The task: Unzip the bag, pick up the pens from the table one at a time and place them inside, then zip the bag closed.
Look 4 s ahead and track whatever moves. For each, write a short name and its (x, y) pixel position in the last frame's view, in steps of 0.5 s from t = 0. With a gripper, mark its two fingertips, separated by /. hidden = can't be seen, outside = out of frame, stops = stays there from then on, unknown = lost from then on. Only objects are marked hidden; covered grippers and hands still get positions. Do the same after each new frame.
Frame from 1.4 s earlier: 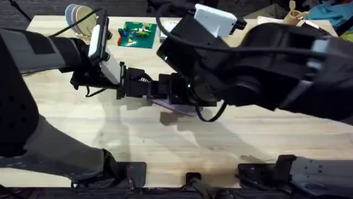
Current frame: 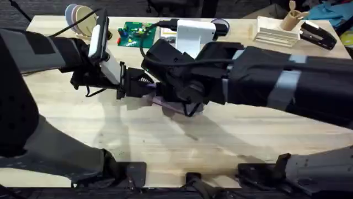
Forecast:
robot's right gripper: (170, 91)/(186, 91) (177, 90)/(181, 91) (178, 89)/(181, 90) (180, 88)/(181, 88) (197, 91)/(197, 91) (225, 86)/(225, 86) (224, 97)/(224, 97) (222, 81)/(243, 86) (221, 75)/(251, 74)

